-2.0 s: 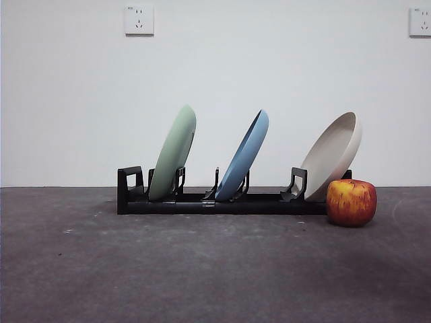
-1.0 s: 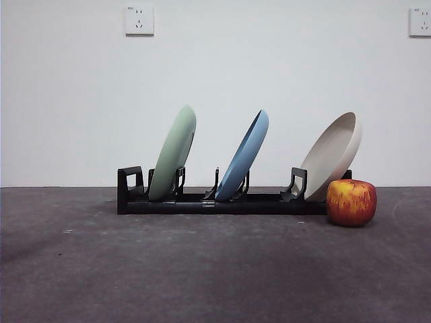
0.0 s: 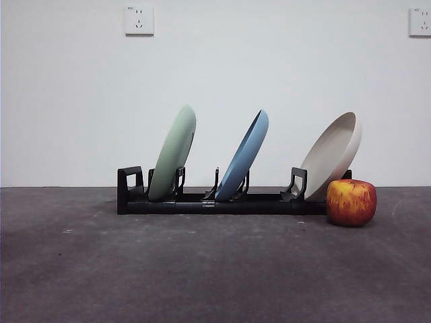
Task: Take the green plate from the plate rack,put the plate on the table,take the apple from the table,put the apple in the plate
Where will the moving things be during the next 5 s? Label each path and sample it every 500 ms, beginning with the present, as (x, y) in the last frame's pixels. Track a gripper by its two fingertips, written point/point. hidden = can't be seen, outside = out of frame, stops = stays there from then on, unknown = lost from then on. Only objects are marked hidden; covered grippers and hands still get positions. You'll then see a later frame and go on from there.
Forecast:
green plate: (172, 153) (172, 153) (172, 153) (172, 153) (173, 151) (173, 149) (177, 104) (148, 14) (160, 57) (208, 175) (224, 230)
left gripper: outside (53, 43)/(80, 1) (150, 86)/(187, 61) (168, 117)/(204, 102) (180, 125)/(197, 122) (182, 122)/(190, 124) (183, 76)/(191, 77) outside (173, 37)/(178, 43) (211, 171)/(215, 187) (216, 224)/(222, 245)

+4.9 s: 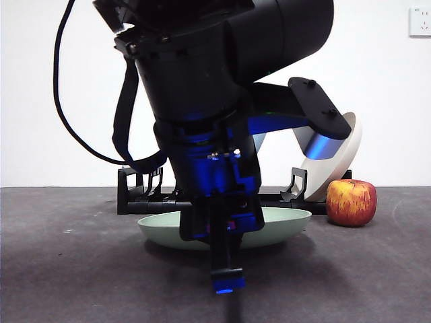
green plate: (225, 227) (223, 235) stops
red and yellow apple: (352, 203) (352, 203) (352, 203) (352, 203) (352, 203) (352, 203) (360, 175) (271, 144) (236, 183) (228, 214) (230, 213)
left gripper: (219, 229)/(221, 246) (210, 214)/(226, 242) outside outside outside outside outside outside outside outside outside
right gripper: outside outside (385, 69)/(430, 82) (339, 149)/(393, 160) (322, 192)/(376, 199) (325, 200)/(373, 204) (333, 173)/(383, 176) (243, 138)/(295, 145) (207, 181)/(262, 180) (200, 193)/(259, 192) (224, 141)/(289, 152)

